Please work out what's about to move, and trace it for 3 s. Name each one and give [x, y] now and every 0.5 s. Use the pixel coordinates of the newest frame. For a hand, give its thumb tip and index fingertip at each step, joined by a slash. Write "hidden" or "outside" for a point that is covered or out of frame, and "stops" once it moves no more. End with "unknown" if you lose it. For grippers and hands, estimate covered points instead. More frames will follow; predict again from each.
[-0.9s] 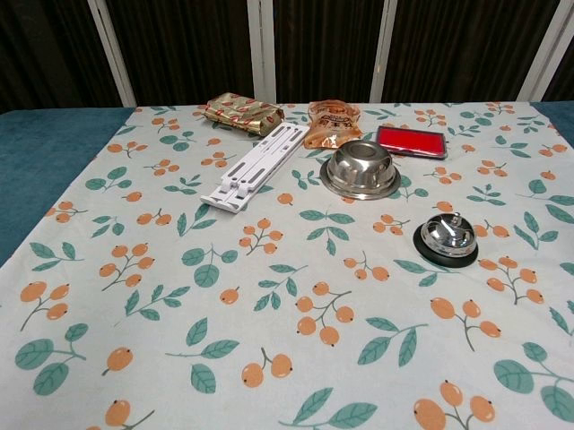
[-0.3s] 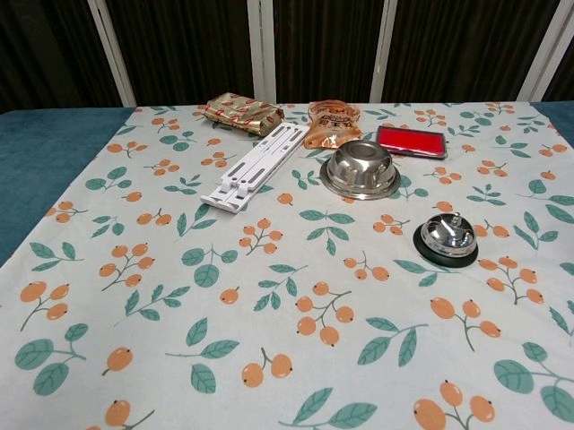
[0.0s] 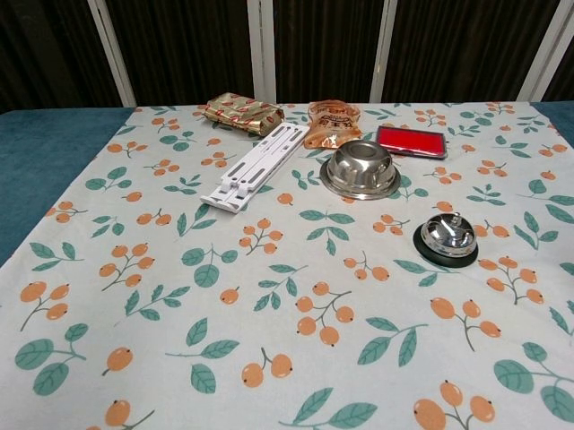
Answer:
five-fingered robot hand with orange fingertips: outside [572, 193]/[541, 155] [531, 226]/[468, 194] [512, 236]/[452, 206] [510, 250]/[455, 211] [509, 251]/[455, 213] [548, 162]/[506, 96]

